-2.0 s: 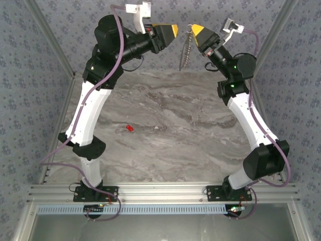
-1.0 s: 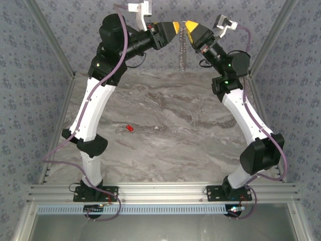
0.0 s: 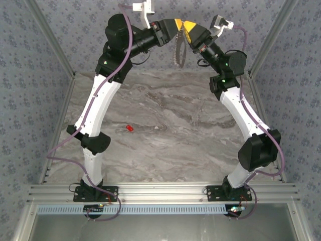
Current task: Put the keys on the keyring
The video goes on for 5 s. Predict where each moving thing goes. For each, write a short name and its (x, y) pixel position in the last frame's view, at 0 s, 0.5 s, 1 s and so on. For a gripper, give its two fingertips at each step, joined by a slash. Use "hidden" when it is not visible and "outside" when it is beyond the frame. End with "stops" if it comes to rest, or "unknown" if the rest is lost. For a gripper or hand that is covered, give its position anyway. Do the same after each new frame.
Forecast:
metal key organizer with rings: (180, 47) (180, 49) (179, 51) (176, 58) (171, 73) (165, 82) (168, 93) (167, 95) (168, 97) (170, 95) (173, 93)
robot's left gripper: (176, 23)/(180, 22) (178, 23)/(180, 23) (180, 23)/(180, 23) (176, 34)/(176, 34) (171, 50)/(171, 50) (167, 62)/(167, 62) (166, 75)/(166, 75) (167, 83)/(167, 83) (169, 79)/(169, 79) (171, 76)/(171, 76) (172, 75)/(172, 75)
robot's right gripper: (186, 23)/(186, 23) (186, 23)/(185, 23) (185, 23)/(185, 23) (205, 31)/(203, 34) (189, 47)/(187, 49) (181, 62)/(181, 63) (176, 74)/(177, 75) (175, 81)/(176, 82) (180, 72)/(180, 73) (178, 73)/(177, 74) (175, 75)/(174, 76)

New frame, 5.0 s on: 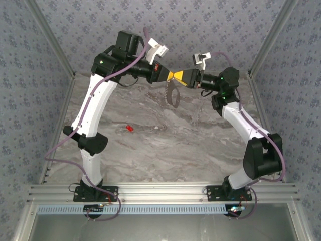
metal key organizer with rings: (173, 93) (172, 92) (172, 91) (173, 89) (173, 88) (176, 81) (182, 65) (181, 57) stops
robot's left gripper: (172, 75)/(172, 75) (171, 74)/(171, 74) (172, 72)/(172, 72) (172, 71)/(172, 71) (173, 70)/(173, 70) (168, 59)/(174, 62) (166, 43)/(172, 42) (174, 37)/(179, 36) (177, 34)/(181, 33) (179, 33)/(181, 33) (181, 33)/(181, 33)
robot's right gripper: (174, 75)/(174, 76) (174, 74)/(173, 75) (174, 74)/(173, 75) (174, 71)/(173, 71) (174, 72)/(174, 72) (179, 64)/(179, 64) (187, 48)/(186, 48) (188, 37)/(187, 37) (185, 36)/(185, 36) stops

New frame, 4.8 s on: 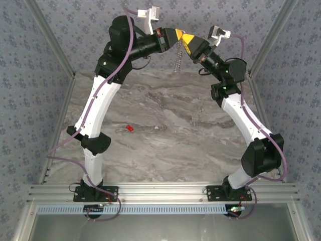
metal key organizer with rings: (179, 56) (181, 56) (181, 67) (180, 76) (180, 76) (184, 74) (185, 74) (185, 70) (188, 65) (190, 63) (191, 62)
robot's left gripper: (180, 33)/(180, 33) (181, 33)/(181, 33) (182, 48)/(182, 48) (182, 54)/(182, 54) (183, 56)/(183, 56) (182, 55)/(182, 55) (181, 51)/(182, 52) (170, 35)/(175, 39) (181, 42)/(186, 43) (181, 40)/(186, 41) (184, 39)/(187, 40)
robot's right gripper: (184, 36)/(184, 36) (184, 35)/(184, 35) (203, 41)/(200, 44) (192, 54)/(190, 55) (188, 54)/(186, 55) (186, 55)/(185, 55) (185, 55)/(185, 55) (189, 52)/(189, 52) (194, 44)/(194, 45) stops

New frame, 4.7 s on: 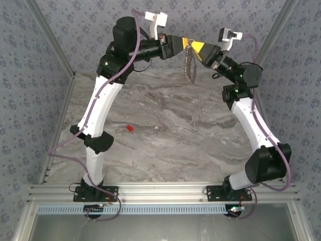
metal key organizer with rings: (190, 63) (192, 61) (193, 59) (191, 60) (190, 61) (189, 62) (190, 61) (190, 60) (190, 63) (187, 68) (185, 69)
robot's left gripper: (182, 40)/(187, 41) (184, 39)/(188, 40) (182, 39)/(187, 40) (184, 38)/(188, 39) (186, 38)/(190, 39) (188, 39)/(190, 40) (188, 39)/(189, 39) (189, 38)/(190, 38) (190, 38)/(190, 38) (189, 49)/(189, 49) (184, 47)/(184, 47)
robot's right gripper: (193, 44)/(193, 44) (193, 42)/(193, 42) (196, 40)/(196, 40) (197, 39)/(197, 39) (194, 40)/(194, 40) (192, 40)/(192, 40) (193, 39)/(192, 39) (193, 39)/(193, 39) (193, 38)/(193, 38) (215, 38)/(212, 40) (218, 42)/(215, 45)

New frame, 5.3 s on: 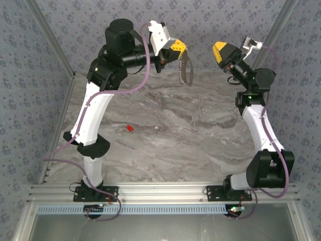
metal key organizer with rings: (186, 68) (183, 66) (165, 62) (128, 93) (110, 101) (96, 108) (94, 111) (93, 112) (93, 113) (93, 113) (95, 114)
red key tag: (129, 128) (129, 128) (129, 128) (129, 128) (129, 128) (129, 128) (129, 128) (129, 128) (129, 128) (130, 129) (136, 131)
robot's left gripper: (184, 47)/(184, 47) (182, 45)/(182, 45) (162, 41)/(162, 41) (123, 79)/(123, 79) (97, 87)/(97, 87) (88, 95)/(88, 95) (84, 99)/(84, 99) (83, 100)/(83, 100) stops
robot's right gripper: (217, 43)/(215, 46) (216, 44)/(214, 47) (199, 58)/(198, 61) (168, 91)/(171, 94) (144, 115)/(148, 117) (139, 127)/(144, 127) (133, 129)/(139, 128) (131, 129)/(136, 127) (130, 128)/(135, 127) (131, 129)/(135, 127) (134, 128)/(135, 128)

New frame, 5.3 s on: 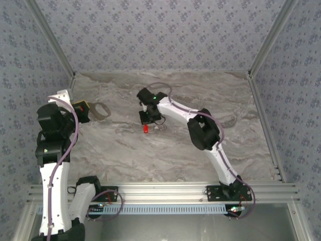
metal key organizer with rings: (99, 111) (103, 108) (124, 95) (143, 82) (160, 71) (169, 71) (180, 76) stops
red key tag: (145, 128) (161, 110) (172, 86) (176, 77) (182, 68) (190, 65) (190, 64) (187, 63) (185, 63) stops
robot's left gripper: (84, 102)/(84, 102) (92, 96)/(92, 96) (117, 80)/(117, 80) (141, 67)/(141, 67) (156, 51)/(156, 51) (172, 50)/(172, 50) (178, 56)/(178, 56) (180, 57)/(180, 57) stops
robot's right gripper: (146, 123)/(146, 123) (160, 107)/(160, 107) (175, 82)/(175, 82) (183, 68)/(184, 68) (185, 64)/(185, 64) (194, 59)/(194, 59) (194, 58)/(194, 58) (190, 57)/(191, 57) (188, 58)/(188, 58) stops

